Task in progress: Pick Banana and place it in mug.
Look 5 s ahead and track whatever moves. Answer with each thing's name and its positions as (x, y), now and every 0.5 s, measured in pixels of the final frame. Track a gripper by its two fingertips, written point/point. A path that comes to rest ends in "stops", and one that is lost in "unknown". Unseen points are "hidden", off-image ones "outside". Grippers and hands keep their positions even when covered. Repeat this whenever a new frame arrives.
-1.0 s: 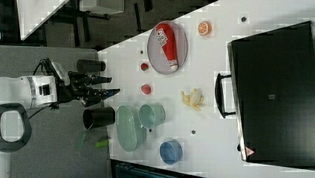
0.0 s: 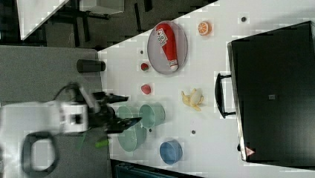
yellow peeled toy banana: (193, 99) (193, 99) (193, 99) (195, 99) (177, 101) (155, 103) (117, 104) (122, 117) (134, 118) (144, 115) (151, 116)
black robot gripper: (128, 98)/(142, 118) (157, 99)/(170, 113) (181, 99)/(193, 108) (190, 101)/(197, 105) (174, 104)/(180, 107) (150, 107)/(157, 110) (116, 109)/(122, 111) (119, 121)/(125, 124) (130, 121)/(136, 124) (136, 114)/(143, 120) (130, 107)/(140, 120)

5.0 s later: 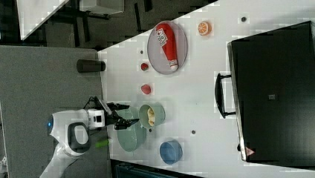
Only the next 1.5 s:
black robot gripper: (129, 106)/(139, 119) (117, 103)/(127, 122) (105, 99)/(115, 124) (98, 97)/(108, 126)

